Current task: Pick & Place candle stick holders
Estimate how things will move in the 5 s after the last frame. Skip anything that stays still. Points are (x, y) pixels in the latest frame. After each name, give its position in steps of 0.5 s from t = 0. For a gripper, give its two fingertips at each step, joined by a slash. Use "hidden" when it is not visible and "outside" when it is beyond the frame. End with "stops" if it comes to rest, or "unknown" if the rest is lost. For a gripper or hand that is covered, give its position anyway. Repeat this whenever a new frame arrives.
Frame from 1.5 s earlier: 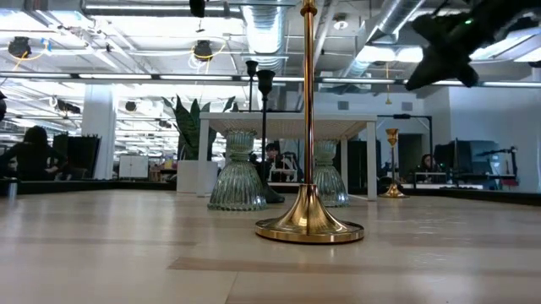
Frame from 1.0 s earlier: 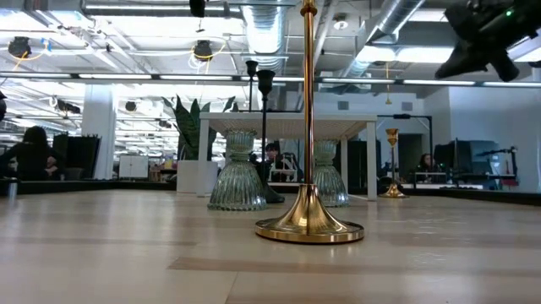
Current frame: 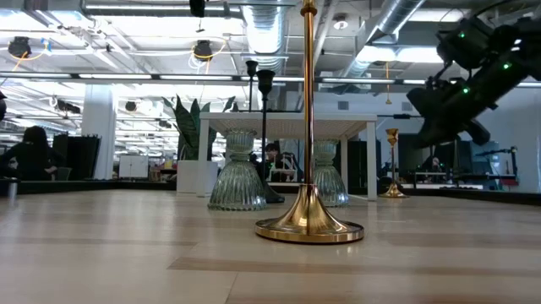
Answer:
small gold candlestick holder: (392, 164) (392, 164) (392, 164) (392, 164) (392, 164) (392, 164) (391, 164) (391, 156) (403, 122) (387, 76) (361, 40)
robot's right gripper: (411, 146)/(412, 146) (406, 156)/(406, 156) (406, 162)/(407, 162) (391, 153)/(405, 156) (384, 153)/(399, 157) (372, 162)/(388, 164) (377, 165)/(384, 166) (381, 157)/(381, 157) (395, 126)/(395, 126) (390, 67)/(390, 67) (353, 38)/(354, 39)

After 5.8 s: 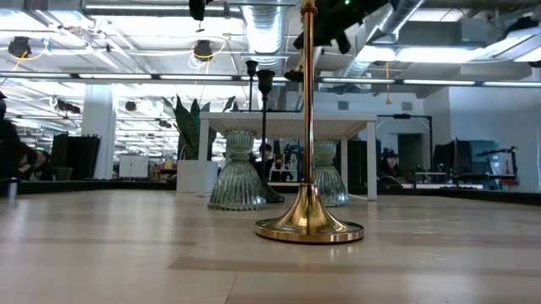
small gold candlestick holder: (300, 46) (287, 68) (287, 92) stops
robot's right gripper: (295, 45)/(295, 45) (281, 68)/(282, 68) (282, 90)/(282, 90) (284, 92)/(284, 92) (284, 94)/(284, 94) (284, 94)/(284, 94) (281, 91)/(282, 93) (281, 92)/(285, 95) (278, 90)/(283, 94) (282, 88)/(287, 93) (305, 50)/(309, 57)

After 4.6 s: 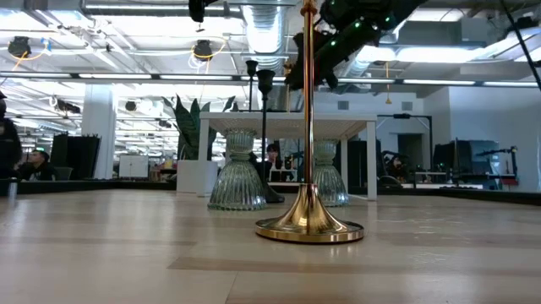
robot's right gripper: (284, 83)/(290, 87) (311, 42)/(315, 49) (339, 23)/(339, 28) outside outside outside outside (420, 49)/(420, 49) (421, 128)/(421, 128) (387, 147)/(387, 148) (342, 159)/(345, 165)

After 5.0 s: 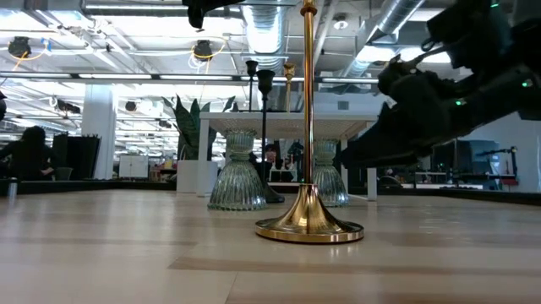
ribbed glass candlestick holder: (325, 173) (325, 173) (325, 173) (325, 173) (324, 169) (338, 119) (352, 57) (343, 39) (331, 66) (324, 94) (322, 111)
robot's left gripper: outside (244, 6)/(244, 6) (244, 7)/(244, 6) (244, 7)/(244, 7) (244, 8)/(244, 8) (243, 12)/(243, 11) stops
robot's right gripper: (342, 159)/(345, 165) (323, 156)/(335, 166) (311, 151)/(323, 165) (311, 161)/(320, 171) (312, 160)/(316, 165) (327, 134)/(329, 141) (344, 43)/(345, 53) (333, 15)/(336, 22) (319, 53)/(324, 58) (313, 93)/(319, 96) (312, 106)/(317, 108)

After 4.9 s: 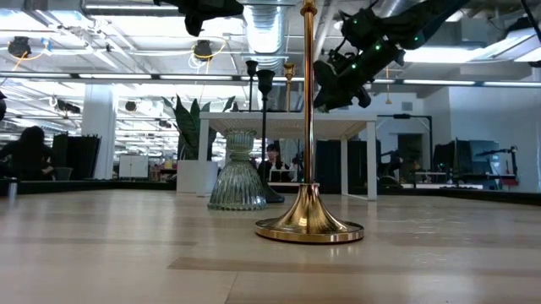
robot's left gripper: (243, 13)/(243, 12) (243, 13)/(243, 12) (243, 13)/(243, 12) (243, 13)/(243, 12) (243, 12)/(243, 11) outside outside (246, 82)/(246, 82) (248, 98)/(248, 98) (247, 106)/(249, 105) (262, 124)/(273, 118)
robot's right gripper: (312, 106)/(317, 109) (314, 108)/(319, 110) (311, 108)/(322, 112) (325, 89)/(337, 95) (347, 24)/(349, 47) outside/(368, 12) outside/(363, 7) outside stops

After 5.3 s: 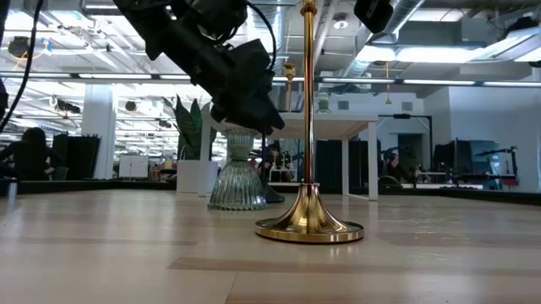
tall black candlestick holder: (265, 137) (266, 134) (260, 83) (254, 40) (248, 13) (248, 46) (247, 60) (248, 65) stops
robot's left gripper: (270, 135)/(281, 130) (275, 126)/(279, 124) (268, 74)/(268, 73) outside (253, 6)/(254, 6) (252, 46)/(252, 46) (252, 62)/(253, 62) (252, 71)/(252, 70) (254, 74)/(259, 72) (251, 75)/(262, 71) (250, 76)/(266, 70)

